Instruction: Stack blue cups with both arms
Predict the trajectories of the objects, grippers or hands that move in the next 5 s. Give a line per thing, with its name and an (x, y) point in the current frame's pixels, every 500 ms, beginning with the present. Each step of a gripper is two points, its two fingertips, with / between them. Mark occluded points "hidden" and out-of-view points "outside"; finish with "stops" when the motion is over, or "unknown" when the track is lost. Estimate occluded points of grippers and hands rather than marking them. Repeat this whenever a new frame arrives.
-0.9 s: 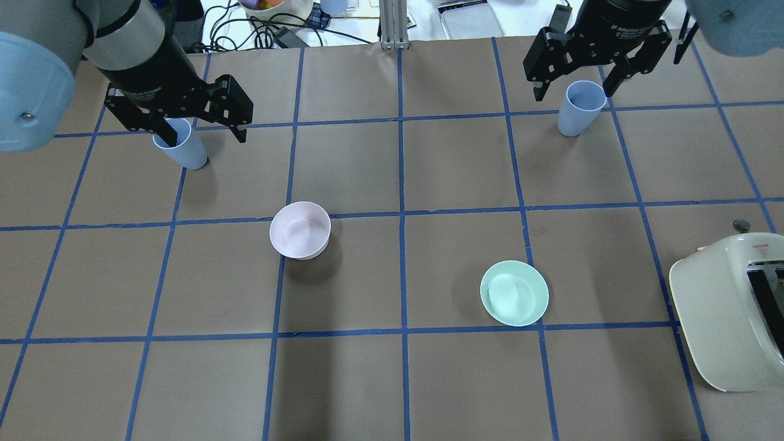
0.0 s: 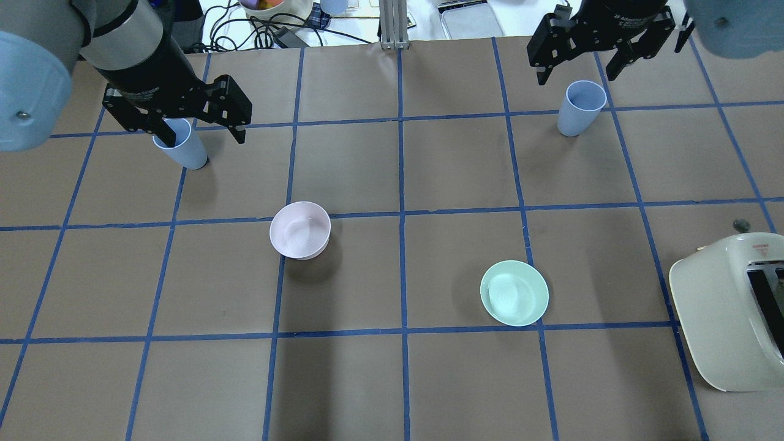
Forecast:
blue cup: (181, 143) (181, 143) (181, 143) (181, 143) (181, 143) (181, 142) (257, 143) (337, 151) (367, 194) (397, 238) (402, 244)
robot's left gripper: (177, 144)/(240, 139) (178, 145)/(241, 141) (190, 125)/(244, 122) (165, 134)/(211, 131) (167, 138)/(204, 137) (190, 140)/(196, 140) (250, 115)/(252, 115) (365, 146)/(367, 146) (419, 229)/(421, 229) (408, 239)/(435, 239) (342, 193)/(400, 196)
robot's right gripper: (543, 79)/(606, 75) (543, 80)/(607, 76) (544, 79)/(607, 75) (544, 79)/(608, 75) (548, 92)/(612, 88) (548, 91)/(612, 88) (548, 91)/(613, 87) (603, 64)/(668, 65) (618, 62)/(670, 65) (602, 71)/(645, 78) (594, 93)/(630, 99)

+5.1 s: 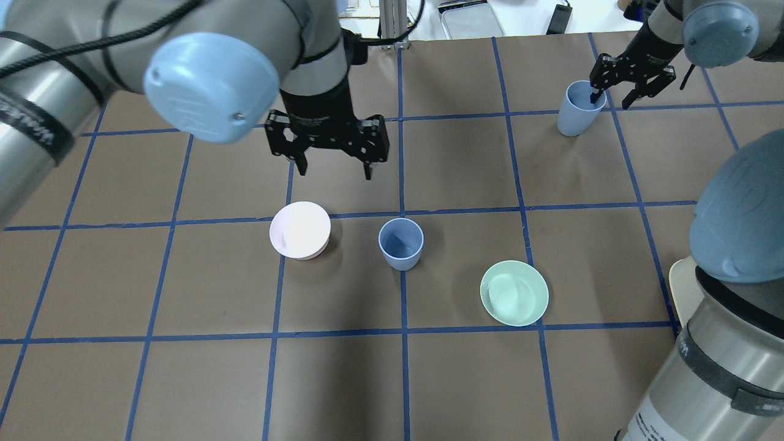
blue cup: (581, 108) (583, 108) (533, 125) (474, 145) (435, 169) (412, 197) (396, 218) (401, 233) stops
robot's left gripper: (308, 173)/(368, 176) (220, 143)/(281, 144) (211, 141)/(272, 142) (209, 140)/(270, 140) stops
robot's right gripper: (593, 97)/(627, 104) (603, 102)/(609, 102) (595, 85)/(597, 85) (515, 103)/(517, 103) (443, 186)/(445, 186) (421, 209)/(423, 209) (421, 213)/(423, 214) (417, 221)/(430, 224) (434, 177)/(485, 182) (532, 100)/(597, 91) (550, 59)/(619, 54)

